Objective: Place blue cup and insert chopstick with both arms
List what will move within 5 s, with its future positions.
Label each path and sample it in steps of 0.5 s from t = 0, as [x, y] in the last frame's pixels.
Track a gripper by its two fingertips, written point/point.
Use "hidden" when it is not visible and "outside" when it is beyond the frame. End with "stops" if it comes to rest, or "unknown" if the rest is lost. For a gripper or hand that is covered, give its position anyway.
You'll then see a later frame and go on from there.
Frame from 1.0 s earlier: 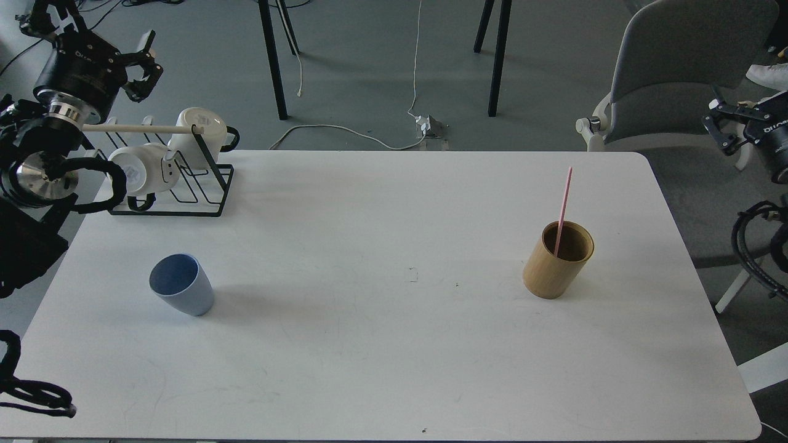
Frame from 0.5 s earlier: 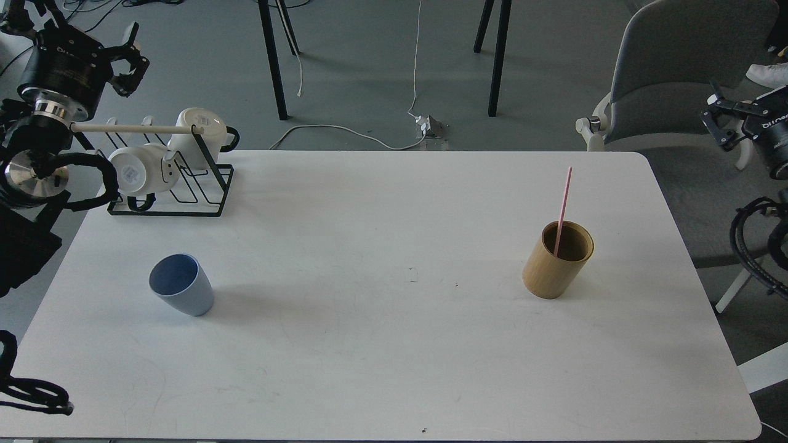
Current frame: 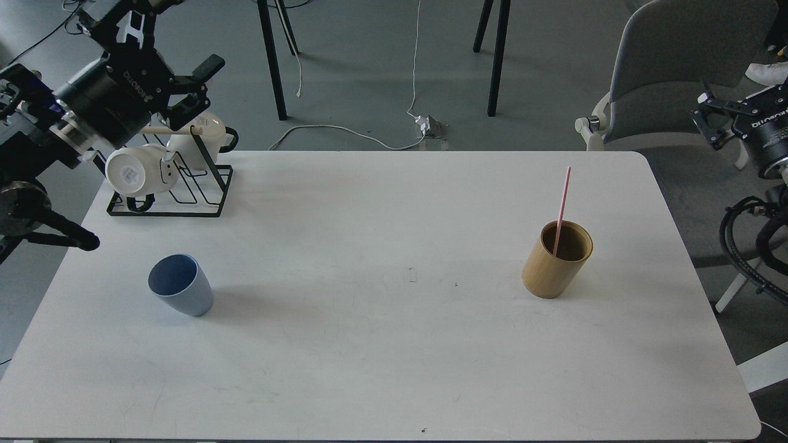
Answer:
blue plastic cup: [181, 284] [181, 284] [181, 284] [183, 284] [198, 265] [300, 217] [402, 272] [419, 283] stops
robot's left gripper: [187, 5]/[221, 66] [211, 175]/[186, 180] [164, 256]/[133, 245] [173, 263]/[158, 259] [175, 245]/[172, 244] [281, 191]/[279, 190] [403, 249]/[401, 247] [410, 261]/[406, 256] [424, 242]/[391, 215] [325, 35]/[329, 89] outside/[194, 41]
robot's right gripper: [780, 35]/[704, 73] [782, 41]/[706, 79] [786, 36]/[709, 74] outside/[718, 76] outside/[730, 82] outside/[779, 88] outside outside outside outside/[733, 67] [579, 148]/[606, 158]

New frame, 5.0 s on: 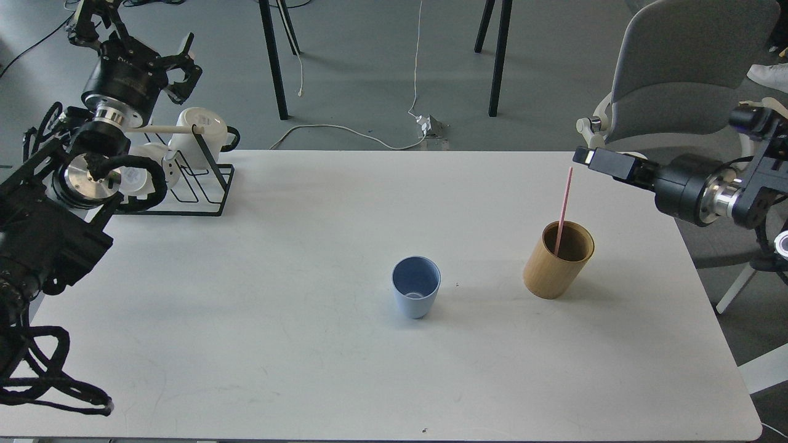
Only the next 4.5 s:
pink chopstick: [560, 226] [560, 226] [563, 213] [552, 164] [458, 171] [432, 211] [423, 236] [393, 256] stops
robot's left gripper: [134, 0]/[193, 42] [138, 47]/[195, 82] [143, 69]/[198, 100] [143, 67]/[198, 98] [147, 65]/[202, 97] [146, 64]/[201, 95] [145, 64]/[201, 96] [139, 64]/[195, 95] [148, 64]/[203, 96] [155, 60]/[210, 91]
robot's right gripper: [575, 153]/[603, 162] [539, 201]/[555, 199] [544, 204]/[547, 203] [570, 115]/[573, 115] [449, 144]/[451, 143] [415, 196]/[418, 195] [412, 214]/[426, 211] [458, 69]/[493, 88] outside/[632, 11] [743, 2]/[672, 42]

